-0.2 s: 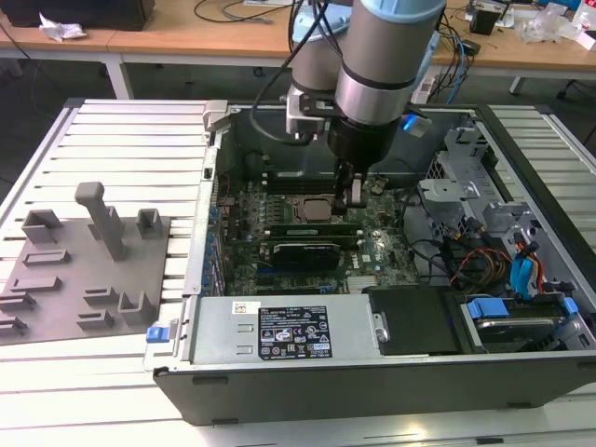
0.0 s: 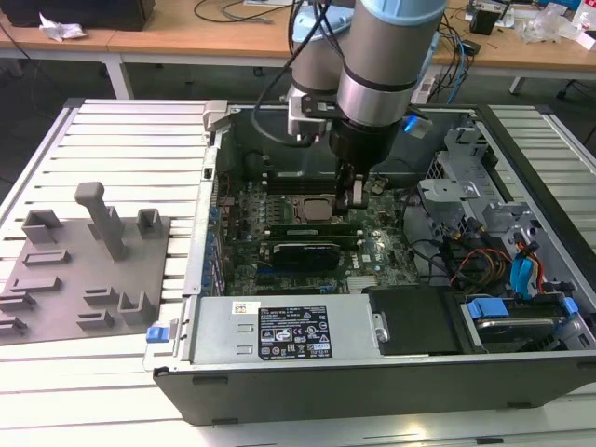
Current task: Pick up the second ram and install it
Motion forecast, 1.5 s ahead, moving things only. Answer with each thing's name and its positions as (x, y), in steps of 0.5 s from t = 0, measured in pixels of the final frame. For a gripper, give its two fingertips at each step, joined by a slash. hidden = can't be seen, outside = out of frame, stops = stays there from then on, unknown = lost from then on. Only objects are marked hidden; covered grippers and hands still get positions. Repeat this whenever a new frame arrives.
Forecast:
robot gripper: (340, 214)/(342, 210) (348, 223)/(350, 219) (351, 229)/(353, 224) (351, 231)/(353, 226)

